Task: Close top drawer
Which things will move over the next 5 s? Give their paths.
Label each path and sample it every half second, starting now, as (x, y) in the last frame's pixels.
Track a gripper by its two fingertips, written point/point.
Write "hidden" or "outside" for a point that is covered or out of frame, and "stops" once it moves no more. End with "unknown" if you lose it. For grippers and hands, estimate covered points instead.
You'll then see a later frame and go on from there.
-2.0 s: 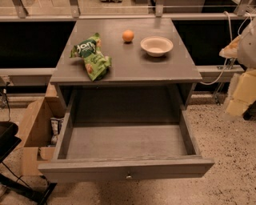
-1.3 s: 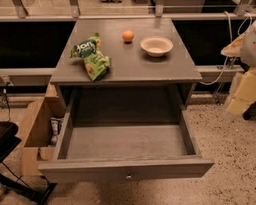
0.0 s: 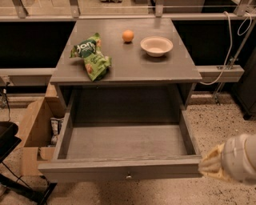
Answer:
gray wooden top drawer: (126, 137) (126, 137) (126, 137) (126, 137) (126, 137) (126, 135) (126, 131) (126, 126) (126, 121) (126, 116) (126, 114)
robot gripper with yellow fingers: (199, 165)/(200, 170) (189, 183)/(190, 188) (178, 186)/(179, 191) (154, 192)/(154, 196) (139, 192)/(139, 197) (130, 189)/(130, 192) (129, 180)/(129, 183) (131, 171)/(131, 175) (129, 160)/(129, 163) (127, 150)/(127, 153) (127, 146)/(127, 148)

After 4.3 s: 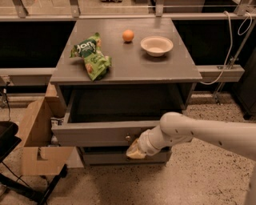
gray wooden top drawer: (126, 117) (126, 115) (126, 113) (126, 111) (126, 109) (126, 109) (126, 109) (126, 109) (126, 104) stops
robot gripper with yellow fingers: (127, 152)/(127, 155) (127, 147)/(127, 150) (127, 142)/(127, 145) (128, 137)/(129, 140) (132, 132)/(132, 134) (133, 130)/(134, 132) (134, 128)/(134, 135) (134, 127)/(133, 139) (137, 117)/(135, 150) (137, 123)/(135, 148) (136, 129)/(135, 145)

